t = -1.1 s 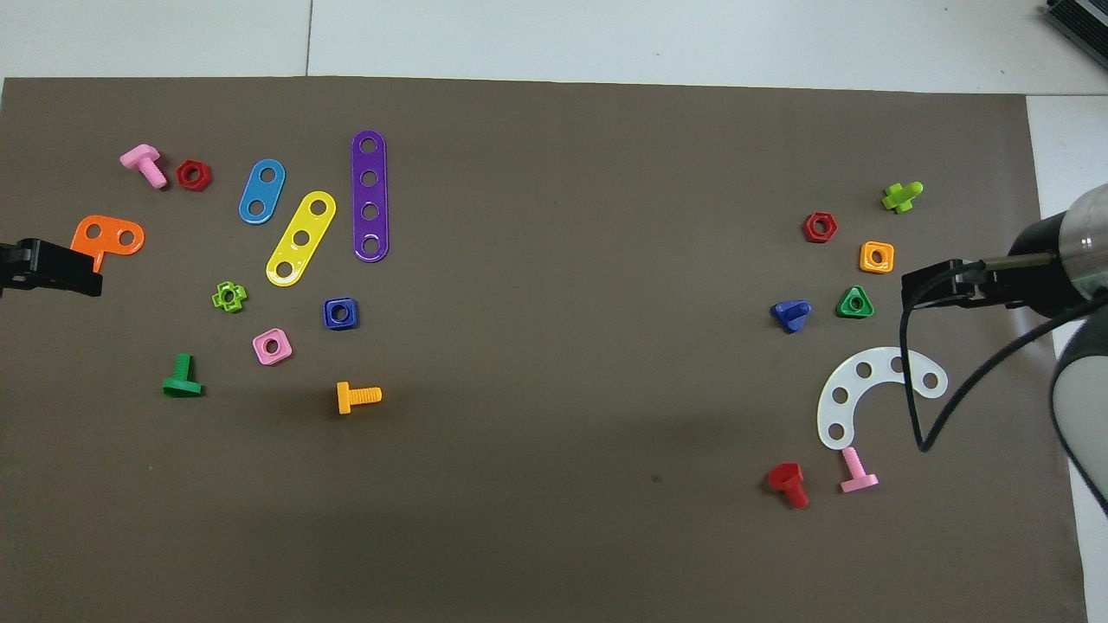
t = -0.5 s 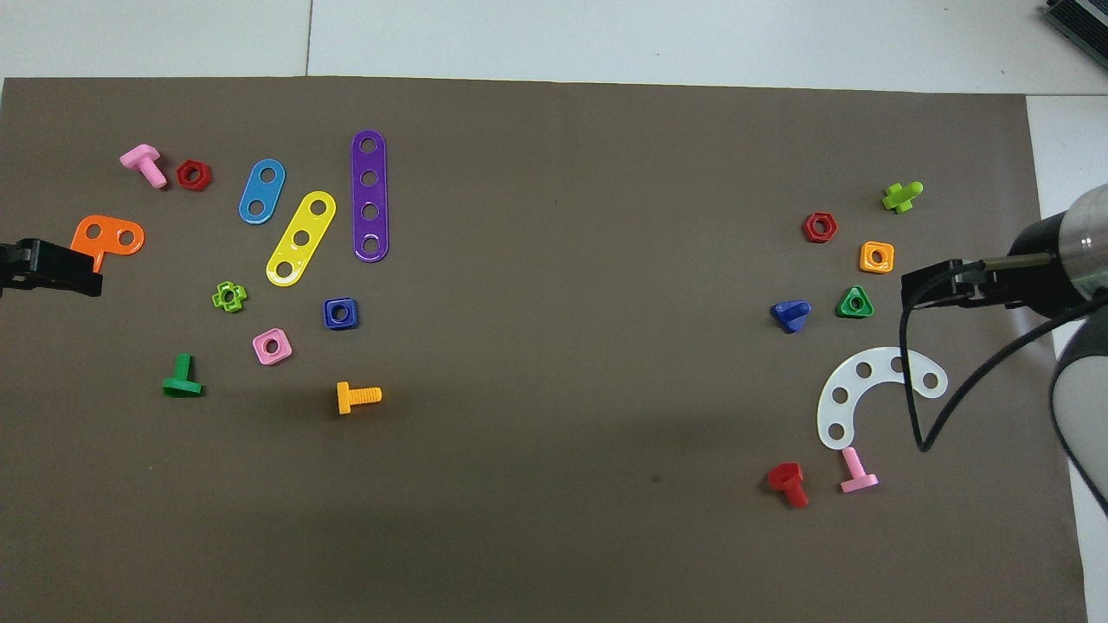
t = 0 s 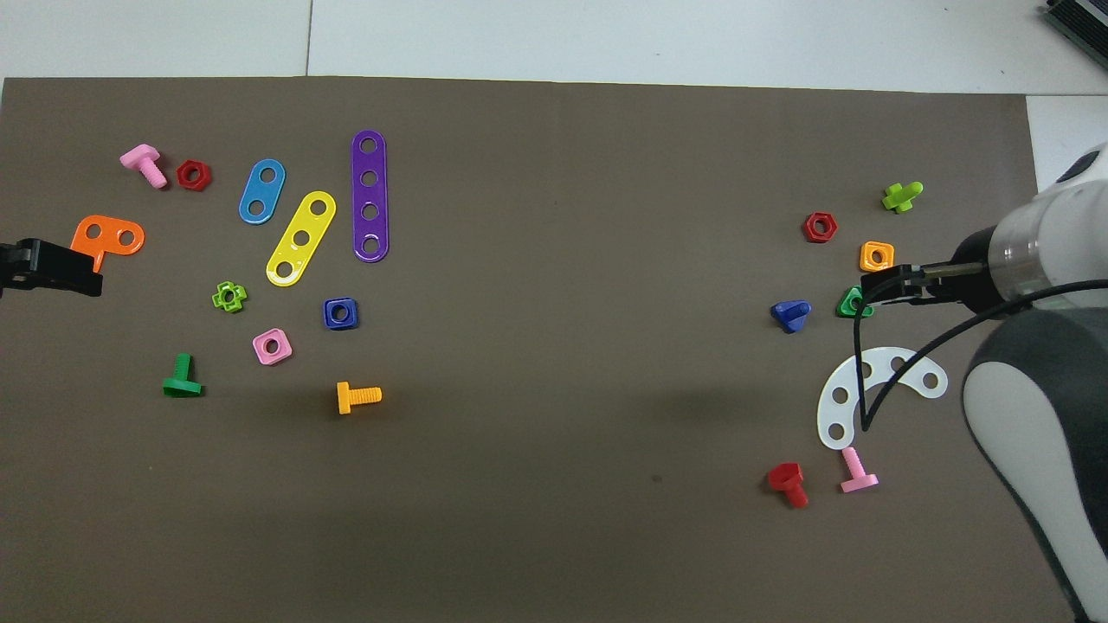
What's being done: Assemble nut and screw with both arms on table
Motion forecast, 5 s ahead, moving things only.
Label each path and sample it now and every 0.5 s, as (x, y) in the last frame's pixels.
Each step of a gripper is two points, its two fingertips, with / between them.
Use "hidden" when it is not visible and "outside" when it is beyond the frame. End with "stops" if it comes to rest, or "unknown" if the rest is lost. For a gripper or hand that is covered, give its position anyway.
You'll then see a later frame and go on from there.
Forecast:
blue screw: (791, 315) (791, 315) (791, 315) (791, 315) (791, 315) (793, 316) (784, 317) (718, 317) hidden hidden hidden
blue square nut: (341, 313) (341, 313) (341, 313) (341, 313) (341, 313) (341, 313) (341, 313) (341, 313) (343, 315) (354, 288) (433, 275)
robot's left gripper: (87, 283)/outside (87, 283)/outside (87, 283)/outside (86, 285)/outside (172, 305)/(91, 306) (333, 262)/(276, 272) (359, 275)/(311, 283) (354, 296)/(308, 303) (359, 312)/(330, 318) (360, 291)/(330, 297) (459, 268)/(430, 277)
robot's right gripper: (959, 291)/(873, 294) (901, 285)/(826, 289) (854, 285)/(789, 288) (819, 297)/(763, 302) (811, 309)/(768, 315) (814, 304)/(796, 308) (805, 303)/(793, 305) (724, 303)/(711, 304) (636, 305)/(623, 304) (595, 306)/(582, 305) (650, 288)/(590, 278)

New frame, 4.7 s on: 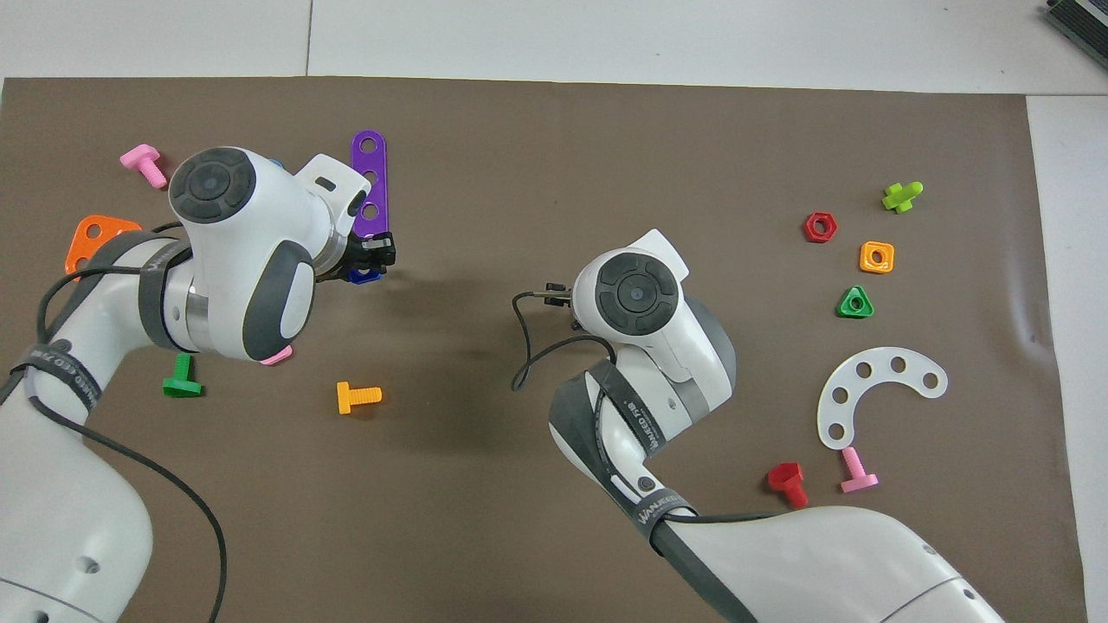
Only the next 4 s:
blue square nut: (362, 267) (491, 282) hidden hidden hidden hidden (585, 315) stops
robot's left gripper: (381, 262)/(351, 270) (537, 282)/(507, 292) (611, 320)/(581, 327) (603, 305)/(573, 313) (603, 308)/(574, 316) (601, 310)/(571, 318) (569, 262)/(510, 281) (294, 262)/(216, 280) (152, 321)/(60, 335)
robot's right gripper: (610, 301)/(577, 297) (698, 277)/(630, 261) (868, 246)/(788, 235) (945, 254)/(860, 254) (955, 268)/(870, 276) (959, 273)/(874, 285) (962, 273)/(876, 284) (971, 277)/(883, 277) (971, 277)/(883, 277)

